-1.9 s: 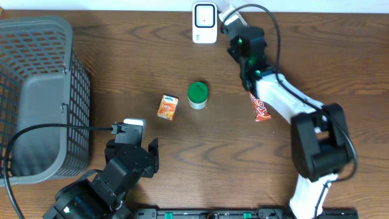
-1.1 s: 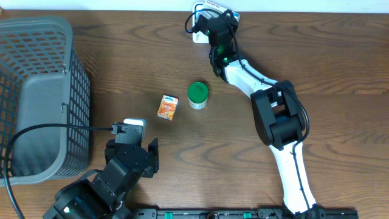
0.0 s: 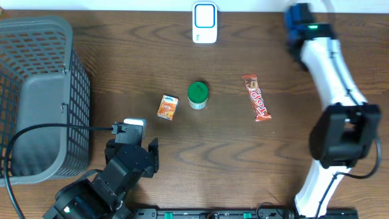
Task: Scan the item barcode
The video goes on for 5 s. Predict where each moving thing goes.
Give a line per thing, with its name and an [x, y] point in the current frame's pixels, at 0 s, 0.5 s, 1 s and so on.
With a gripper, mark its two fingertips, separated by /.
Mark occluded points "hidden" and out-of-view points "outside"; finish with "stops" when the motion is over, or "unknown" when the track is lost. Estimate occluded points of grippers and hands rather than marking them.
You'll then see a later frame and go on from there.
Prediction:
white and green box: hidden [379, 93] [383, 100] [371, 108] stops
red candy bar: [257, 97] [257, 97] [257, 97] [257, 97] [257, 97] [257, 97] [257, 97] [257, 97] [254, 100] [243, 114] [246, 115]
robot's right gripper: [326, 63]/[335, 58] [374, 95]/[384, 98] [374, 101]/[383, 106] [353, 103]/[377, 118] [327, 64]/[353, 75] [252, 80]/[279, 75] [249, 109]/[272, 104] [252, 107]/[271, 103] [252, 104]/[258, 103] [241, 118]/[246, 118] [243, 121]/[245, 123]

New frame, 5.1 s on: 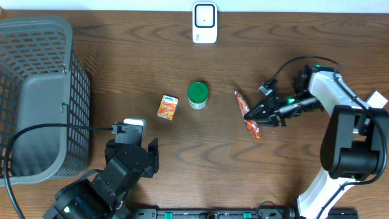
red candy bar: [247, 115] [245, 104] [242, 93] [230, 85] [214, 91] [218, 117] [223, 141] [225, 141] stops
robot's left gripper: [131, 137]/[156, 140] [132, 137]/[156, 140] [132, 137]/[156, 140] [132, 137]/[156, 140] [132, 137]/[156, 140] [131, 137]/[156, 140] [132, 136]/[156, 139] [156, 132]/[179, 129] [189, 125]/[208, 114] [207, 128]/[222, 119] [211, 126]/[222, 117]
robot's right gripper: [246, 118]/[248, 121] [248, 117]/[248, 120] [239, 100]/[239, 101] [228, 92]/[228, 90] [214, 99]/[214, 98] [220, 126]/[221, 126] [224, 147]/[226, 148] [226, 146]/[228, 148] stops

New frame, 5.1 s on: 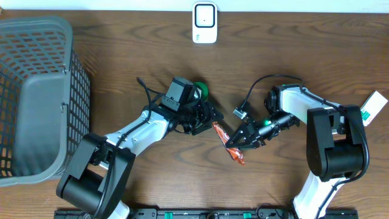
red candy bar: [227, 142] [227, 142] [227, 143] [223, 147] [217, 152] [213, 151] [213, 151] [212, 147] [212, 144] hidden hidden
robot's left gripper: [212, 125]/[223, 116] [219, 122]/[221, 120] [220, 121]/[221, 121] [220, 124]/[220, 123] [209, 131]/[209, 130] [208, 130]/[208, 129] [209, 130]/[209, 129] [213, 125]/[213, 125] [213, 118]/[213, 117] stops
robot's right gripper: [228, 146]/[229, 148] [228, 146]/[229, 148] [228, 147]/[229, 148] [225, 144]/[231, 149] [230, 133]/[250, 134] [227, 137]/[254, 125] [220, 140]/[248, 125] [217, 144]/[245, 129] [217, 142]/[245, 129] [206, 145]/[233, 131] [212, 144]/[239, 133]

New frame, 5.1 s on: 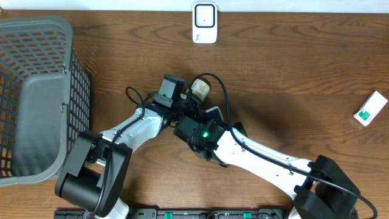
red candy bar: hidden [211, 140] hidden hidden hidden hidden hidden hidden [219, 144] stops
robot's left gripper: [211, 117]/[211, 116] [207, 116]/[208, 115] [207, 116]/[208, 115] [207, 116]/[208, 115] [207, 116]/[208, 115] [208, 116]/[208, 115] [208, 116]/[208, 115] [207, 119]/[210, 112] [207, 120]/[210, 114] [198, 134]/[211, 119] [168, 127]/[186, 116]
robot's right gripper: [215, 146]/[242, 134] [216, 138]/[247, 129] [206, 141]/[234, 132] [203, 141]/[230, 130] [210, 138]/[223, 133] [215, 136]/[219, 135] [218, 135]/[218, 135] [226, 134]/[226, 134] [220, 139]/[241, 134] [220, 151]/[243, 134] [216, 151]/[235, 129]

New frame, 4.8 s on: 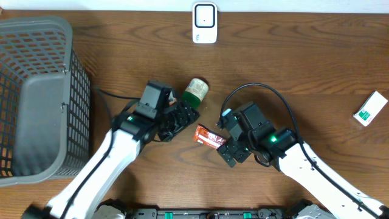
red candy bar: [219, 144] [219, 144] [218, 147] [217, 150] [214, 153] [211, 156] [207, 132] [224, 96] [222, 75] [217, 53] [214, 23]
robot's left gripper: [181, 126]/[198, 114] [144, 138]/[165, 128] [138, 140]/[159, 129] [136, 141]/[158, 130] stops
robot's right gripper: [219, 153]/[240, 132] [213, 153]/[230, 132] [211, 154]/[222, 137] [213, 153]/[217, 146] [212, 152]/[212, 152] [209, 155]/[209, 155] [207, 129]/[207, 129] [225, 92]/[225, 92] [230, 71]/[230, 71] [219, 49]/[220, 49] [214, 18]/[214, 18]

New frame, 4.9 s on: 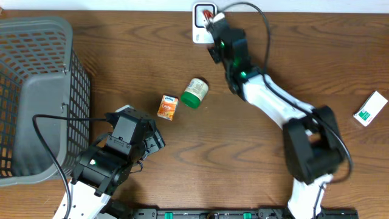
red candy bar: [215, 27] [214, 7] [232, 10] [249, 13] [281, 33] [332, 79] [376, 118] [388, 128] stops
robot's right gripper: [218, 27]/[218, 27] [200, 2]/[200, 2] [196, 8]/[196, 8] [207, 20]/[207, 20] [311, 27]/[311, 27] [362, 80]/[362, 80] [373, 107]/outside [361, 62]/[387, 78] [247, 62]/[272, 49] [207, 84]/[223, 62] [190, 98]/[202, 74]

